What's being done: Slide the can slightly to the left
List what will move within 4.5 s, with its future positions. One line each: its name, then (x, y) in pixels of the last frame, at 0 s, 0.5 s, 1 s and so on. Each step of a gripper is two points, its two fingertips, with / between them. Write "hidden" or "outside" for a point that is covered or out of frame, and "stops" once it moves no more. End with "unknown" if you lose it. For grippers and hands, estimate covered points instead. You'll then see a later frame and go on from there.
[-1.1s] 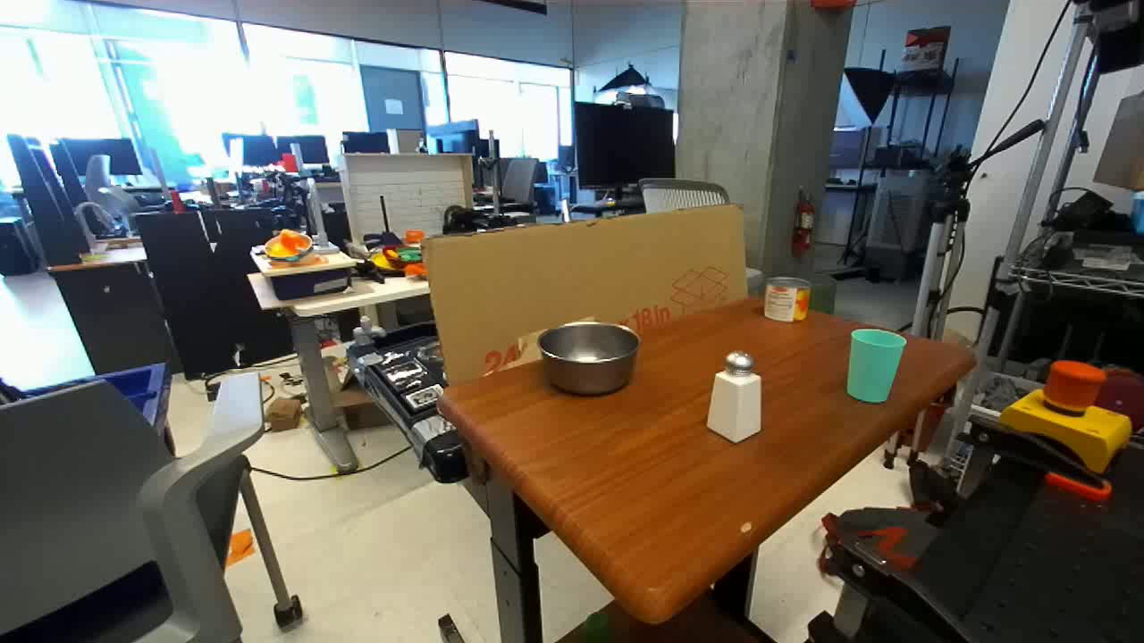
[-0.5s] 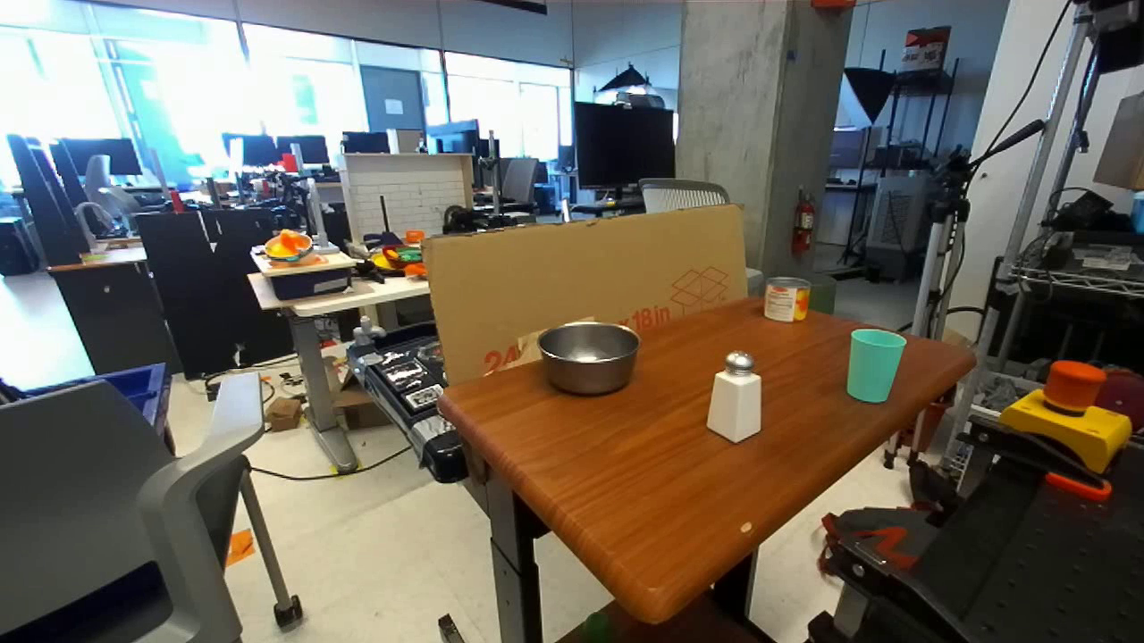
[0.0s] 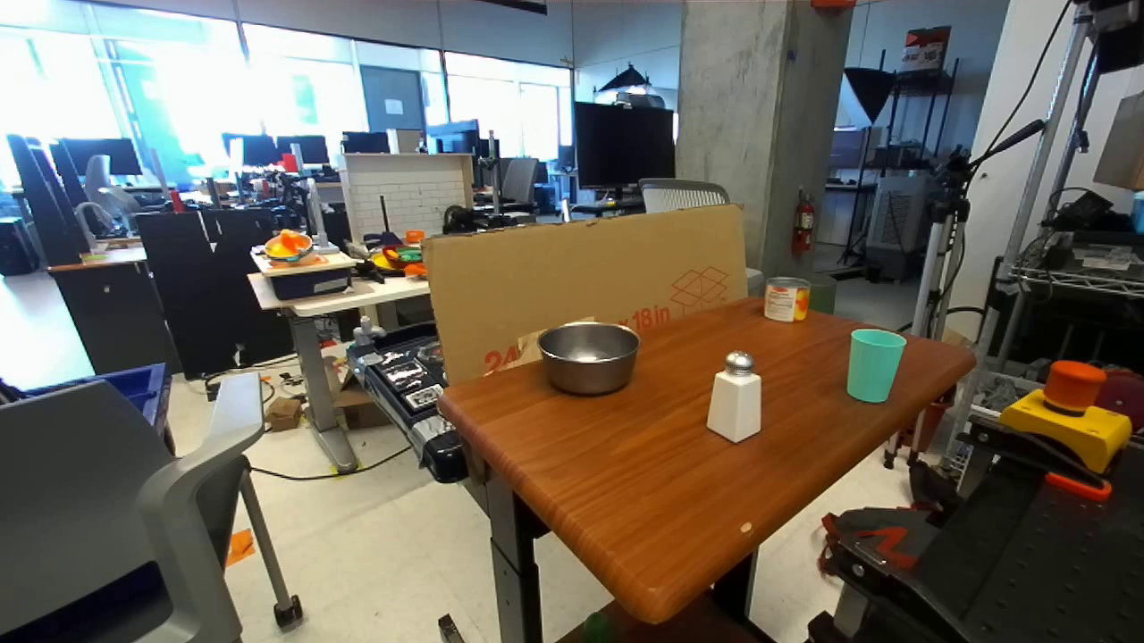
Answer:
orange and white labeled can: (786, 298) (786, 298) (786, 298) (786, 298) (786, 298) (786, 298) (786, 298) (772, 305) (756, 312) (747, 316)
gripper: outside/(1130, 68) (1098, 90)/(1032, 109) (1008, 157)/(936, 175) (962, 195)/(894, 216) (955, 229)/(888, 250) (906, 238)/(844, 258) (879, 259)/(821, 280) (832, 288)/(775, 308) (768, 293)/(710, 314) (767, 278)/(710, 298)

